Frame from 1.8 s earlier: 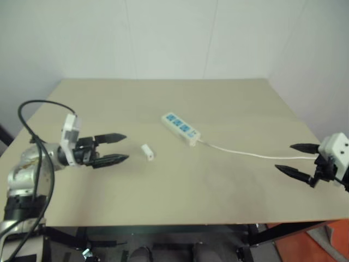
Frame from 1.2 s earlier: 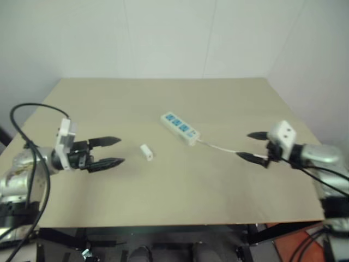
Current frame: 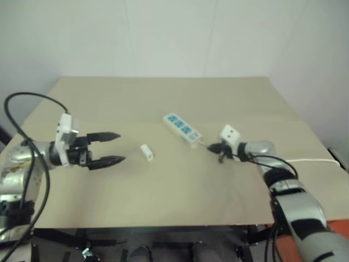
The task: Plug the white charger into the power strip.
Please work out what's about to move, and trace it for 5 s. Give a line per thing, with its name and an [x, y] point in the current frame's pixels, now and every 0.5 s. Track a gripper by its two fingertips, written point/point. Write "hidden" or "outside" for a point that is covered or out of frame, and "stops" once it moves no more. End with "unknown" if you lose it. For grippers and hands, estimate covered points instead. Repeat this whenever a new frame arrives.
white power strip with blue sockets: [183, 130] [195, 140] [203, 147] [203, 147] [201, 147] [201, 147] [211, 166] [200, 173] [189, 180] stops
left gripper: [121, 136]/[126, 158] [126, 134]/[130, 155] [131, 131]/[134, 152] [133, 130]/[135, 151] [132, 133]/[135, 153] [134, 120]/[136, 142] [166, 123]/[151, 144] [163, 138]/[145, 153] [160, 153]/[140, 162] [158, 156]/[138, 163] [155, 156]/[139, 162]
right gripper: [208, 146]/[207, 148] [222, 151]/[212, 160] [228, 152]/[213, 164] [220, 149]/[204, 160] [220, 151]/[203, 161] [219, 151]/[204, 159] [232, 163]/[224, 180] [221, 168]/[213, 187] [210, 173]/[203, 194] stops

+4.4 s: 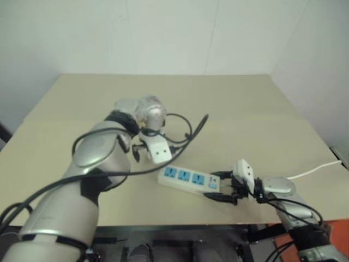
white power strip with blue sockets: [189, 180] [189, 180] [189, 180] [189, 180] [188, 178] [186, 175] stops
white charger: [148, 152] [148, 152] [148, 152] [155, 147] [169, 133] [180, 133] [191, 153] [192, 165] [194, 169] stops
left gripper: [158, 156]/[138, 163] [156, 157]/[139, 163] [153, 156]/[140, 160] [159, 147]/[151, 152] [172, 132]/[170, 138] [184, 123]/[187, 133] [196, 143]/[198, 153] [197, 157]/[199, 166] [198, 160]/[200, 169] [198, 162]/[201, 171] [199, 164]/[201, 173]
right gripper: [209, 173]/[203, 194] [209, 174]/[202, 194] [209, 174]/[202, 194] [209, 173]/[202, 193] [208, 171]/[203, 191] [204, 165]/[201, 186] [201, 165]/[198, 186] stops

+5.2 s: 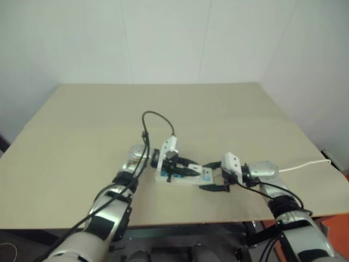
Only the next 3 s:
white power strip with blue sockets: [184, 176] [184, 176] [185, 177] [184, 178] [187, 178] [189, 177] [191, 177]
white charger: [195, 171] [195, 172] [195, 173] [194, 175] [197, 174] [200, 174] [202, 174]
left gripper: [199, 165]/[201, 174] [199, 165]/[201, 175] [199, 166]/[201, 176] [194, 168]/[197, 181] [169, 164]/[172, 179] [145, 160]/[147, 177] [133, 157]/[134, 176]
right gripper: [202, 166]/[198, 187] [202, 167]/[199, 188] [202, 168]/[199, 188] [201, 169]/[198, 189] [220, 167]/[218, 189] [239, 165]/[239, 190] [256, 165]/[256, 192]

